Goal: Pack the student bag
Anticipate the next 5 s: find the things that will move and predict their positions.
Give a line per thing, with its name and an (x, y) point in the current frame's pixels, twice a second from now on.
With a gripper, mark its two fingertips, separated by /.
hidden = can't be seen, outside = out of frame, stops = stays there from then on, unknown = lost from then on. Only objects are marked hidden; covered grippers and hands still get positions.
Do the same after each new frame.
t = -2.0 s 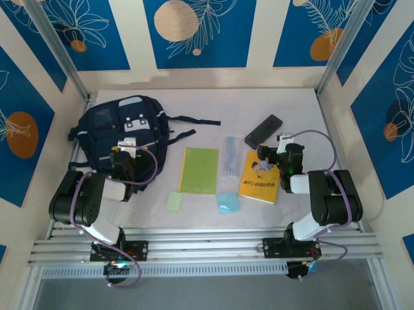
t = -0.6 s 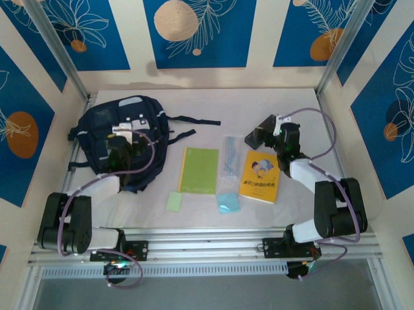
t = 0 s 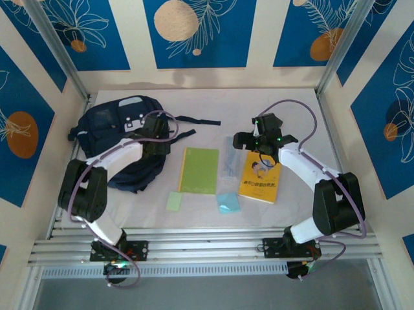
navy backpack: (123, 141) (124, 141) (129, 143) (133, 146) (136, 149) (156, 131) (173, 116) (176, 119) (170, 119) (168, 120) (171, 119)
robot's left gripper: (144, 145)/(164, 145) (155, 152)/(168, 154) (163, 151)/(163, 151) (172, 152)/(172, 152) (171, 154)/(171, 154) (168, 155)/(168, 155) (168, 138)/(168, 138) (169, 134)/(179, 136) (194, 145)/(201, 145) (186, 131)/(196, 132) (194, 127)/(194, 127)
robot's right gripper: (238, 141)/(258, 143) (235, 144)/(251, 147) (221, 138)/(232, 141) (192, 126)/(201, 131) (175, 121)/(183, 127) (182, 124)/(182, 124) (203, 116)/(203, 116) (205, 120)/(206, 121) (197, 114)/(197, 115) (199, 125)/(199, 126) (204, 122)/(204, 122)

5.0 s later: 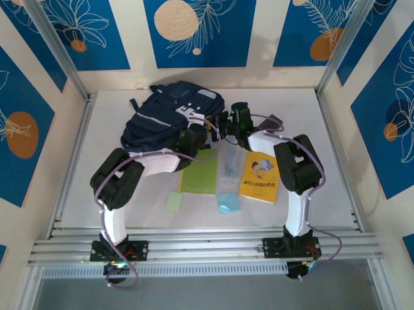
navy backpack: (171, 119) (173, 120) (181, 122) (189, 124) (193, 126) (195, 126) (198, 126) (201, 124) (204, 122) (203, 122) (201, 121)
robot's left gripper: (194, 127)/(194, 127) (181, 144)/(181, 144) (163, 152)/(163, 152) (179, 156)/(179, 156) (186, 158)/(187, 158) (186, 162)/(187, 162) (167, 159)/(167, 159) (194, 155)/(195, 155) (204, 147)/(204, 147) (203, 153)/(203, 153) (183, 151)/(183, 151)
robot's right gripper: (204, 122)/(204, 122) (207, 121)/(207, 121) (220, 119)/(220, 120) (221, 111)/(228, 122) (210, 142)/(219, 155) (205, 151)/(205, 151) (219, 141)/(219, 142) (230, 130)/(239, 140) (223, 156)/(232, 175) (214, 139)/(218, 157) (216, 145)/(217, 147)

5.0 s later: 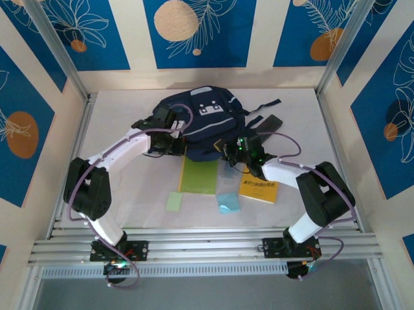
navy backpack: (201, 121) (203, 121) (201, 121) (196, 125) (195, 126) (194, 126) (188, 123) stops
yellow book: (260, 176) (260, 176) (260, 176) (260, 176) (260, 176) (260, 176) (260, 176) (259, 176) (252, 172) (245, 169) (245, 169)
robot's left gripper: (183, 151)/(183, 151) (160, 138)/(160, 138) (139, 130)/(155, 129) (170, 137)/(185, 138) (202, 133)/(212, 140) (206, 135)/(217, 144) (192, 136)/(204, 144) (214, 144)/(227, 149) (232, 169)/(243, 169) (233, 168)/(244, 169) (235, 169)/(246, 168)
robot's right gripper: (216, 145)/(217, 147) (214, 145)/(215, 147) (211, 146)/(213, 148) (212, 151)/(223, 163) (242, 145)/(252, 157) (250, 148)/(259, 161) (263, 158)/(275, 171) (264, 172)/(277, 184) (258, 169)/(266, 177) (258, 170)/(258, 171) (253, 170)/(253, 170)

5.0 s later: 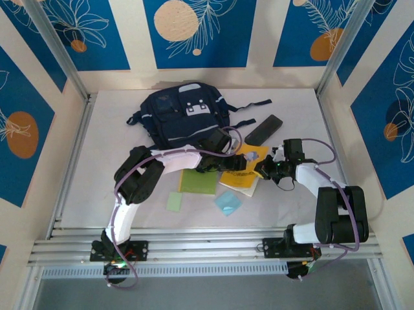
yellow book: (245, 169) (249, 162) (224, 140) (222, 144) (221, 148) (218, 149) (212, 137) (205, 125) (225, 126) (246, 127) (266, 128)
robot's left gripper: (235, 169)/(246, 168) (214, 145)/(226, 141) (199, 144)/(209, 136) (198, 145)/(208, 137) (212, 151)/(217, 148) (212, 143)/(214, 142) (206, 117)/(207, 115) (201, 126)/(202, 125) (200, 127)/(203, 119) (198, 119)/(210, 118) (198, 137)/(210, 145)
robot's right gripper: (253, 170)/(253, 170) (253, 155)/(253, 155) (232, 136)/(232, 136) (234, 158)/(234, 158) (232, 159)/(232, 159) (235, 149)/(247, 161) (219, 141)/(227, 159) (209, 129)/(212, 146) (214, 131)/(214, 132) (246, 129)/(247, 131) (267, 137)/(267, 139)

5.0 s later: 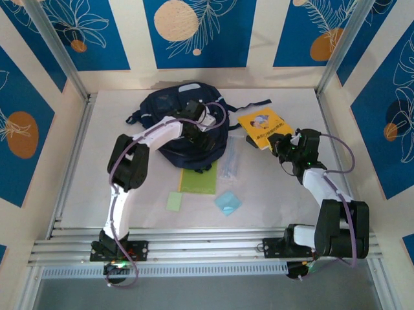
navy backpack: (186, 124) (186, 123) (188, 125) (187, 126) (186, 126) (183, 126) (171, 125) (167, 124) stops
yellow book: (266, 128) (274, 133) (265, 136) (221, 125) (193, 119) hidden hidden hidden hidden hidden hidden
robot's left gripper: (198, 137)/(210, 145) (204, 140)/(204, 140) (199, 109)/(199, 109) (199, 100)/(199, 100) (199, 100)/(199, 100) (194, 110)/(194, 110) (185, 118)/(185, 118) (160, 142)/(174, 141) (177, 176)/(187, 174) (182, 178)/(190, 176) (184, 177)/(192, 176)
robot's right gripper: (267, 138)/(267, 140) (276, 142)/(276, 144) (268, 146)/(268, 148) (226, 132)/(227, 134) (194, 123)/(195, 125) (201, 130)/(205, 140) (214, 158)/(223, 165) (210, 170)/(219, 174) (208, 173)/(217, 176) (210, 175)/(218, 177) (213, 178)/(223, 180)

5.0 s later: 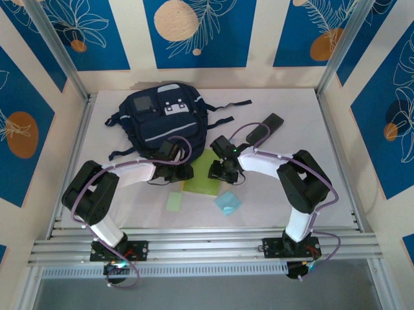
green notebook: (203, 172) (204, 172) (204, 172) (206, 171) (211, 169) (215, 168) (220, 169) (219, 165) (225, 139) (219, 115) (211, 119)
robot's left gripper: (184, 177)/(192, 176) (185, 178)/(193, 176) (186, 178)/(194, 176) (187, 175)/(201, 171) (193, 173)/(206, 166) (201, 173)/(211, 166) (206, 169)/(212, 163) (212, 168)/(212, 168) (221, 146)/(222, 146) (216, 121)/(216, 121) (208, 127)/(208, 126)
robot's right gripper: (213, 178)/(223, 180) (212, 179)/(220, 182) (218, 180)/(219, 180) (219, 167)/(219, 167) (226, 168)/(226, 168) (227, 166)/(228, 166) (233, 171)/(233, 171) (233, 175)/(233, 175) (237, 148)/(250, 161) (223, 139)/(231, 155) (217, 131)/(218, 141)

